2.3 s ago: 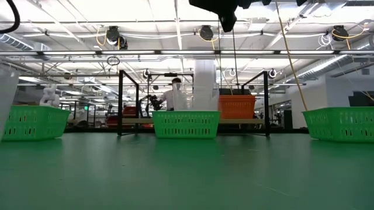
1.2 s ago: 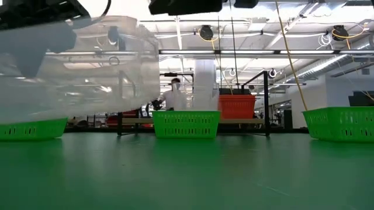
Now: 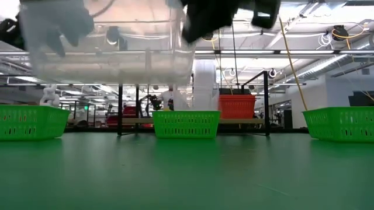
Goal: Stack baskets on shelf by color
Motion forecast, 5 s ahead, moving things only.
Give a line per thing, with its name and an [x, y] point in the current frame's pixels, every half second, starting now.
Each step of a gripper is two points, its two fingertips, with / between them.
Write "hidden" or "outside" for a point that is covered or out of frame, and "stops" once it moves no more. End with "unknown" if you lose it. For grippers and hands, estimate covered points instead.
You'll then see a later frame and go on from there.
clear plastic bin: [110, 38] [170, 7] [193, 28] [193, 55] [195, 72] [197, 89] [198, 94] stops
robot's left gripper: [64, 57]/[75, 48] outside outside outside outside outside [100, 2]/outside [107, 23]/[110, 11] [110, 29]/[115, 18] stops
robot's right gripper: [182, 52]/[182, 52] outside [196, 12]/[196, 12] [196, 61]/[196, 61] [203, 78]/[203, 78] [203, 76]/[203, 76] [231, 46]/[232, 48] [342, 72]/[334, 76] outside [333, 73]/[319, 78] [312, 113]/[298, 110]

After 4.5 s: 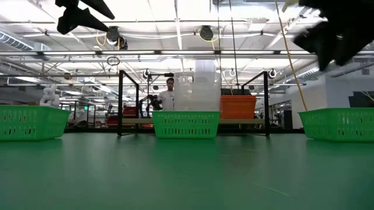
green plastic basket: [342, 124] [342, 124] [338, 124] [327, 123] [316, 122] [310, 122] [301, 115] [235, 78] [155, 47] [151, 70] [150, 95]
robot's left gripper: [110, 30]/[115, 19] [110, 31]/[116, 18] [109, 34]/[115, 21] [113, 40]/[119, 29] [112, 40]/[118, 29] [115, 44]/[121, 34] [114, 43]/[119, 33] [100, 52]/[105, 42] [71, 54]/[74, 46] [70, 54]/[75, 46] [72, 56]/[80, 49]
robot's right gripper: [333, 73]/[319, 78] [312, 113]/[298, 110] [304, 129]/[292, 127] [265, 118]/[264, 118] [270, 77]/[265, 84] [319, 91]/[303, 95] [347, 126]/[325, 127] [205, 34]/[205, 34] [134, 18]/[134, 18] [139, 54]/[139, 54] [140, 85]/[140, 85]

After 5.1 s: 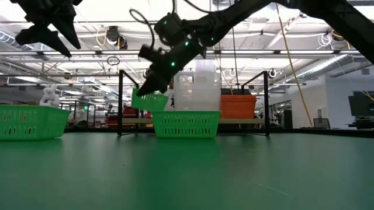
green plastic basket: [150, 100] [151, 104] [152, 108] stops
green plastic basket: [186, 124] [186, 124] [186, 124] [186, 124] [186, 124] [186, 124] [191, 124] [184, 99] [158, 38] [141, 46] [148, 66]
robot's right gripper: [139, 93]/[139, 93] [139, 98]/[139, 97] [139, 99]/[141, 97] [140, 59]/[144, 57] [211, 94]/[203, 93] [233, 123]/[226, 122] [219, 113]/[213, 110] [218, 127]/[212, 124] [184, 55]/[184, 55] [144, 50]/[145, 50] [157, 68]/[157, 68]

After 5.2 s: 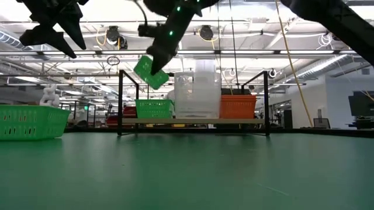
green plastic basket: [151, 72] [154, 78] [154, 89] [153, 97] [153, 97] [153, 97] [153, 98] [153, 97] [153, 94] [153, 94] [151, 99]
robot's left gripper: [77, 58]/[86, 50] [75, 56]/[84, 48] [75, 56]/[84, 48] [75, 57]/[84, 48] [117, 33]/[121, 23] [149, 53]/[151, 52] [147, 77]/[144, 78] [146, 87]/[143, 88] [145, 87]/[144, 87] [149, 78]/[149, 79] [143, 90]/[143, 90]
robot's right gripper: [155, 74]/[156, 74] [158, 83]/[158, 83] [159, 84]/[160, 83] [155, 82]/[157, 80] [164, 18]/[166, 20] [205, 16]/[206, 19] [213, 14]/[213, 19] stops

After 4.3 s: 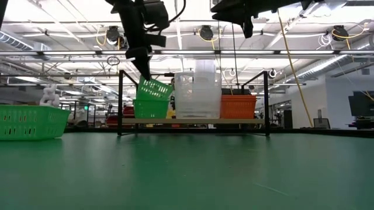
green plastic basket: [154, 92] [152, 97] [150, 102] [148, 107] stops
robot's left gripper: [149, 80]/[149, 80] [149, 82]/[149, 83] [141, 92]/[140, 93] [147, 89]/[147, 90] [156, 95]/[157, 97] [152, 100]/[150, 101] [148, 101]/[145, 102] [155, 98]/[154, 99] [154, 95]/[154, 96] [132, 52]/[135, 50] [68, 36]/[74, 34]
robot's right gripper: [212, 14]/[213, 19] [212, 14]/[213, 19] [213, 15]/[213, 20] [212, 11]/[213, 16] [212, 11]/[213, 16] [212, 12]/[213, 16] [212, 12]/[213, 17] [212, 11]/[213, 16] [212, 10]/[213, 15] [175, 15]/[175, 20] [83, 38]/[83, 37]

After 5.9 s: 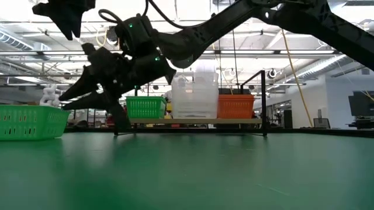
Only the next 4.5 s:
green plastic basket: [29, 122] [29, 122] [28, 122] [30, 119] [44, 120] [58, 122] [69, 121] [80, 94] [111, 35] [148, 10]
robot's right gripper: [65, 105]/[62, 98] [64, 111]/[62, 103] [58, 129]/[53, 111] [60, 125]/[60, 124] [112, 84]/[112, 84] [104, 98]/[103, 94] [98, 120]/[94, 108] [101, 127]/[101, 126] [140, 33]/[140, 33] [158, 35]/[158, 35]

